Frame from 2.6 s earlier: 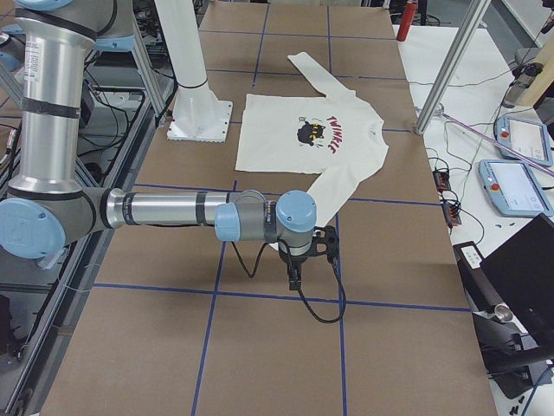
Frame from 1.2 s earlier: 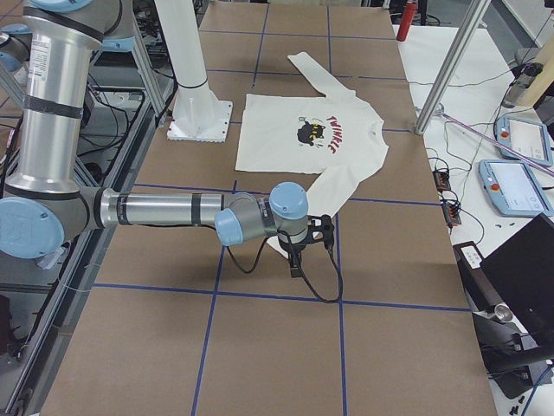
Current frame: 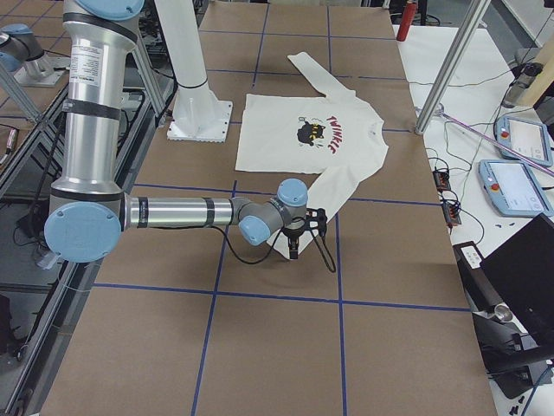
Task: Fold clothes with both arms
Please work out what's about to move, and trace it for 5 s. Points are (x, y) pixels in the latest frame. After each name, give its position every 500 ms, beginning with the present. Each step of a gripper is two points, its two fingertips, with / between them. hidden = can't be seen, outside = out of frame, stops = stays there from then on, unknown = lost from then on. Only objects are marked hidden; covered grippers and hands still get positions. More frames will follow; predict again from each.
white long-sleeved printed shirt: (317, 143) (317, 143) (317, 143) (317, 143) (317, 143) (317, 143) (317, 141) (317, 138) (316, 135) (314, 132) (313, 130)
robot's right gripper: (293, 233)/(293, 256) (281, 236)/(281, 259) (279, 239)/(279, 262) (280, 243)/(279, 263) (280, 246)/(280, 259) (281, 247)/(281, 247) (291, 227)/(291, 228) (324, 177)/(324, 178) (358, 121)/(358, 121) (355, 89)/(355, 89) (344, 90)/(344, 91)

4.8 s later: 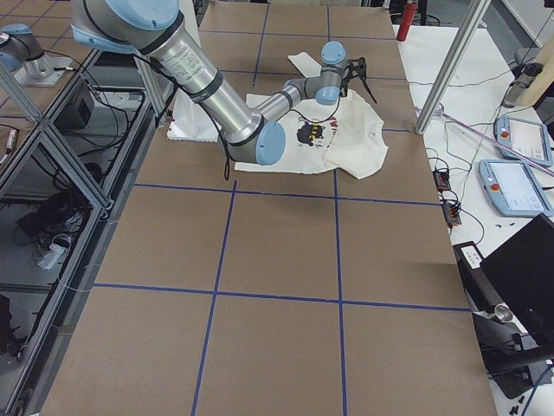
robot's left gripper: outside outside outside outside (316, 1)/(318, 7) (314, 9)/(316, 15) (307, 31)/(311, 37) (304, 40)/(308, 48) (300, 48)/(303, 56) stops
robot's right gripper: (345, 91)/(345, 91) (342, 81)/(342, 84) (339, 75)/(341, 90) (338, 76)/(339, 92) (338, 87)/(337, 104) (333, 91)/(333, 109) (332, 110)/(334, 127) (326, 117)/(328, 135) (321, 120)/(323, 138) stops

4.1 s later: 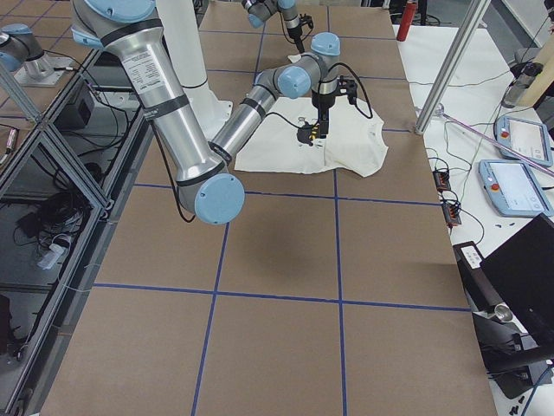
robot's left gripper: (299, 49)/(303, 57) (299, 50)/(302, 58) (297, 49)/(301, 57) (297, 50)/(300, 58) (297, 52)/(300, 59) (297, 54)/(299, 58) (298, 56)/(299, 56) (298, 55)/(298, 56) (311, 59)/(311, 59) (325, 55)/(326, 55) (346, 70)/(347, 70)
robot's right gripper: (321, 120)/(323, 138) (321, 119)/(323, 137) (321, 119)/(323, 137) (321, 119)/(323, 137) (321, 120)/(323, 138) (321, 119)/(323, 137) (321, 120)/(323, 138) (319, 125)/(320, 143) (310, 150)/(312, 169) (306, 172)/(308, 191) (306, 178)/(308, 198)

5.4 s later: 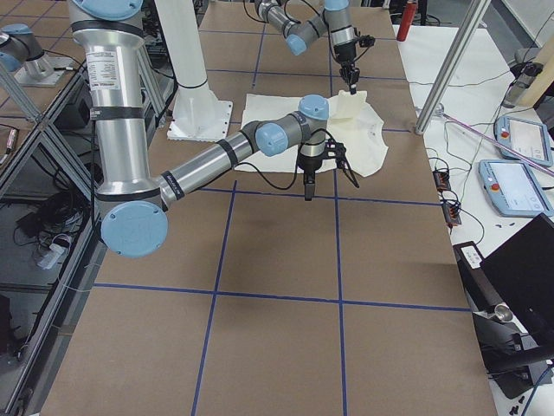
robot's left gripper: (353, 96)/(353, 96) (344, 127)/(345, 127) (338, 142)/(338, 143) (335, 145)/(336, 146) (329, 143)/(333, 147) (323, 127)/(326, 134) (310, 88)/(309, 95) (301, 61)/(298, 68) (299, 56)/(296, 64) stops
robot's right gripper: (307, 180)/(308, 200) (308, 184)/(309, 203) (309, 185)/(310, 205) (309, 184)/(310, 203) (311, 179)/(313, 199) (308, 166)/(308, 185) (286, 153)/(283, 171) (258, 149)/(253, 165) (246, 159)/(240, 174) (245, 161)/(239, 176) (242, 167)/(239, 174)

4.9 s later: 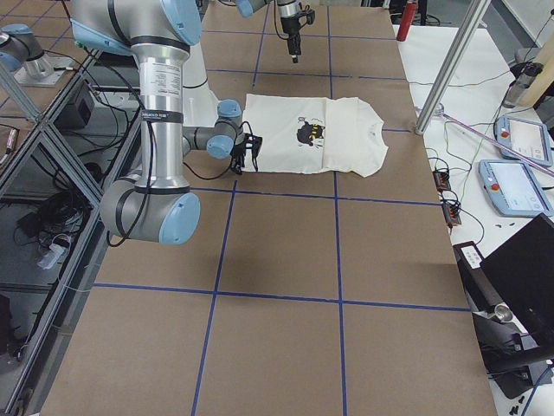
white long-sleeved printed shirt: (312, 135) (312, 135) (312, 134) (312, 133) (313, 134) (313, 134) (313, 134) (313, 134) (313, 134) (308, 132) (299, 129)
robot's left gripper: (299, 56)/(296, 63) (299, 56)/(296, 63) (291, 60)/(291, 67) (260, 79)/(263, 87) (248, 89)/(250, 98) (248, 92)/(250, 100) (248, 93)/(250, 100) (248, 94)/(250, 100) (248, 98)/(248, 98) (248, 89)/(248, 89) (244, 73)/(244, 73)
robot's right gripper: (242, 167)/(239, 174) (240, 168)/(240, 169) (241, 158)/(241, 159) (242, 148)/(242, 148) (243, 147)/(243, 147) (244, 146)/(244, 147) (245, 146)/(245, 146) (246, 146)/(246, 146) (247, 145)/(246, 145) (246, 144)/(246, 144) (232, 135)/(231, 136)

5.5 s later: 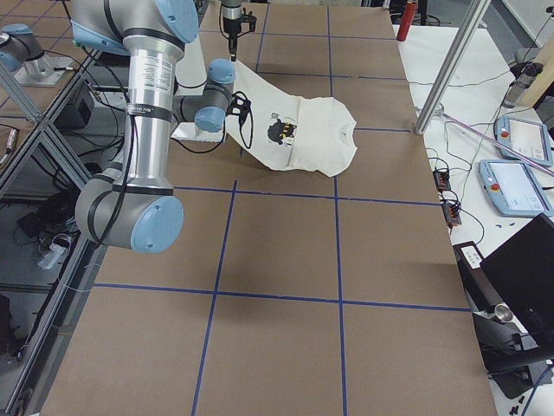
white long-sleeved printed shirt: (290, 127) (297, 130) (303, 131) (310, 132) (315, 133) stops
robot's left gripper: (234, 61)/(234, 61) (244, 58)/(244, 58) (279, 58)/(278, 58) (307, 68)/(307, 68) (326, 77)/(326, 78) (330, 81)/(330, 81) (334, 85)/(334, 85) (335, 85)/(336, 87) (333, 77)/(337, 86) (331, 73)/(336, 83) (331, 73)/(335, 82)
robot's right gripper: (219, 128)/(219, 128) (242, 122)/(242, 123) (280, 128)/(280, 128) (312, 137)/(312, 138) (328, 148)/(328, 148) (335, 154)/(335, 154) (337, 154)/(337, 154) (338, 154)/(338, 155) (326, 144)/(323, 159) (291, 149)/(287, 167) (282, 156)/(279, 173)

